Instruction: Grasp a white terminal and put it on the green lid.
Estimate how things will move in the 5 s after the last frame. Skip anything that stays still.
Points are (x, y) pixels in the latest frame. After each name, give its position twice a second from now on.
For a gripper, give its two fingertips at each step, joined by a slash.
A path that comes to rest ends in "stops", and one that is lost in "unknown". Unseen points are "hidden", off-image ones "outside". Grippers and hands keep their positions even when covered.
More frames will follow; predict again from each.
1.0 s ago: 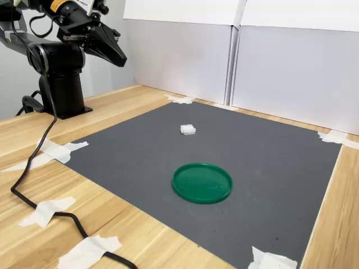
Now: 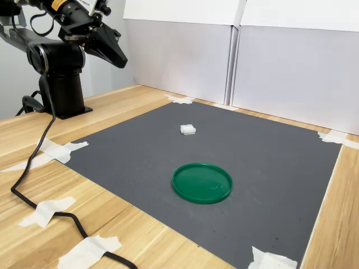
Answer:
black robot gripper: (126, 64)/(124, 63) (127, 50)/(125, 49) (126, 44)/(124, 44) (128, 43)/(126, 43) (151, 19)/(150, 19) (177, 36)/(172, 35) (194, 58)/(181, 55) (187, 87)/(174, 80) (188, 112)/(176, 101) (190, 115)/(178, 106) (193, 121)/(180, 111)

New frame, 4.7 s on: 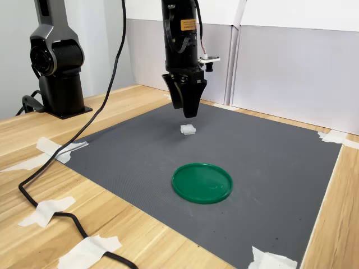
white plastic terminal: (188, 129) (188, 129) (188, 129) (188, 129) (189, 127) (205, 98) (195, 112) (204, 154) (200, 173) (199, 175) (199, 175)
black robot gripper: (191, 117)/(178, 108) (194, 123)/(181, 114) (196, 130)/(184, 120) (195, 134)/(185, 125) (193, 133)/(187, 127) (210, 103)/(203, 96) (197, 117)/(194, 109) (207, 160)/(203, 150) (202, 180)/(199, 169) (204, 172)/(200, 159) (214, 102)/(208, 92)

